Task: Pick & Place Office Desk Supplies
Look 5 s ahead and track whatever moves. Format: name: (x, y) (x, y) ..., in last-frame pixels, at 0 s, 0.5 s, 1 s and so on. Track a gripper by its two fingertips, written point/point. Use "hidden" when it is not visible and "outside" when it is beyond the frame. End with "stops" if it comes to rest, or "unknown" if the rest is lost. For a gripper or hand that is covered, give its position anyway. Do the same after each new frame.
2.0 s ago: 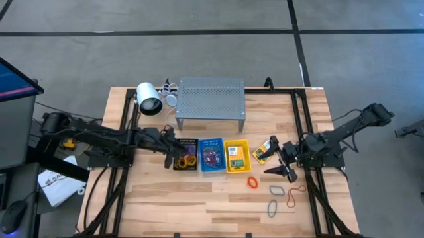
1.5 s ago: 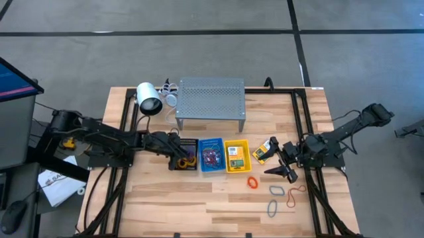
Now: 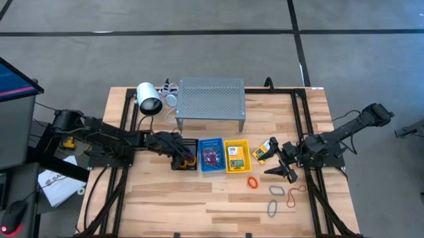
robot's left gripper: (189, 151)/(191, 158) (194, 144)/(195, 151) (206, 136)/(206, 143) (206, 135)/(206, 143) (206, 130)/(207, 138) (207, 139)/(206, 147) (207, 143)/(205, 151) (205, 155)/(203, 163) (205, 156)/(202, 164) stops
robot's right gripper: (264, 172)/(258, 160) (262, 170)/(257, 158) (258, 161)/(255, 150) (257, 162)/(254, 150) (263, 156)/(259, 143) (261, 173)/(260, 162) (273, 188)/(275, 177) (275, 189)/(278, 178) (271, 198)/(273, 187) stops

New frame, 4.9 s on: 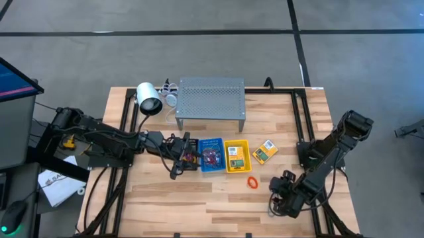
blue rubber band: hidden hidden hidden hidden hidden hidden hidden (238, 192) (230, 188) (224, 185) (221, 180)
robot's left gripper: (203, 158)/(201, 166) (203, 158)/(201, 166) (203, 158)/(201, 166) (203, 158)/(201, 166) (203, 158)/(201, 166) (203, 158)/(201, 166) (203, 158)/(201, 166) (203, 166)/(200, 174) (211, 176)/(208, 184) (216, 177)/(213, 185) (217, 175)/(214, 183)
robot's right gripper: (272, 199)/(275, 188) (272, 199)/(276, 188) (271, 199)/(276, 189) (271, 198)/(274, 190) (271, 196)/(274, 190) (272, 194)/(272, 194) (263, 198)/(264, 198) (247, 195)/(247, 195) (228, 190)/(228, 190) (224, 189)/(224, 189) (221, 185)/(221, 185)

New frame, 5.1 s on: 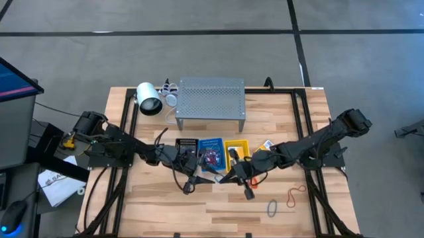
blue rubber band: (220, 179) (219, 178) (219, 178) (219, 178) (219, 178) (212, 178) (193, 172) (182, 163) (195, 158) (212, 157) (212, 157)
robot's left gripper: (218, 175)/(215, 183) (218, 175)/(215, 183) (217, 177)/(216, 180) (217, 179)/(217, 179) (217, 179)/(217, 179) (216, 179)/(216, 179) (197, 170)/(197, 170) (184, 161)/(184, 161) (199, 157)/(199, 157) (213, 158)/(213, 158) (213, 155)/(213, 155)
robot's right gripper: (220, 183)/(220, 183) (218, 181)/(218, 181) (218, 181)/(218, 181) (218, 181)/(218, 181) (220, 187)/(215, 175) (228, 180)/(224, 165) (248, 174)/(245, 159) (262, 176)/(257, 162) (260, 179)/(255, 166) (253, 185)/(249, 171) (248, 182)/(244, 169)

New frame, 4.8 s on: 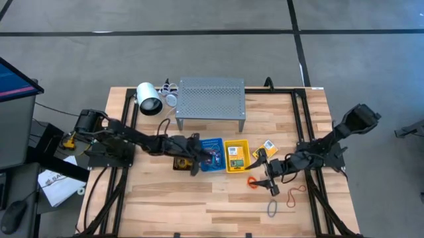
robot's left gripper: (214, 157)/(214, 157) (212, 153)/(212, 153) (212, 155)/(212, 155) (214, 157)/(215, 158) (215, 156)/(216, 159) (220, 157)/(219, 161) (219, 171)/(218, 176) stops
robot's right gripper: (249, 184)/(245, 170) (248, 182)/(244, 168) (248, 182)/(244, 168) (248, 181)/(244, 168) (248, 181)/(244, 168) (249, 183)/(245, 170) (246, 191)/(244, 179) (253, 180)/(257, 169) (253, 181)/(258, 171) (253, 182)/(257, 172) (254, 180)/(256, 175)

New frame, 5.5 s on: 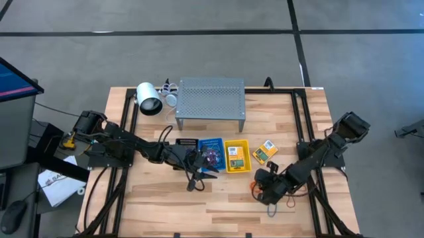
orange hair tie: (255, 187) (253, 186) (244, 176) (236, 161) (233, 154) (228, 152) (224, 151) (223, 150) (223, 149) (223, 148) (214, 147)
robot's left gripper: (218, 173)/(217, 178) (217, 171)/(215, 176) (215, 162)/(213, 167) (220, 157)/(221, 160) (223, 151)/(223, 154) (224, 148)/(224, 151) (224, 150)/(224, 153) (223, 150)/(223, 153) (223, 150)/(223, 151) (223, 149)/(223, 149) (218, 151)/(218, 151)
robot's right gripper: (256, 183)/(256, 182) (254, 181)/(254, 181) (243, 173)/(243, 173) (237, 157)/(237, 157) (234, 150)/(234, 149) (231, 147)/(231, 146) (222, 148)/(222, 148) (224, 146)/(224, 145) (224, 146)/(224, 145) (225, 151)/(227, 144) (240, 158)/(242, 145)

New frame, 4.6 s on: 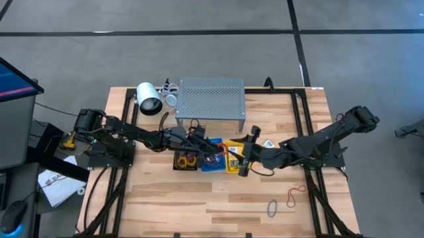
orange hair tie: (223, 148) (212, 146) (184, 142) (177, 145) (183, 148) (190, 152) (191, 155) (191, 156) stops
robot's left gripper: (223, 149)/(223, 149) (214, 148)/(214, 149) (185, 143)/(184, 144) (177, 146)/(176, 146) (184, 149)/(184, 150) (190, 152)/(190, 153) (192, 156)/(192, 156) (191, 159)/(191, 160) stops
robot's right gripper: (227, 150)/(230, 141) (244, 160)/(246, 146) (269, 158)/(269, 144) (280, 168)/(277, 154) (282, 178)/(276, 165) (280, 183)/(272, 170) (271, 172)/(265, 161) stops

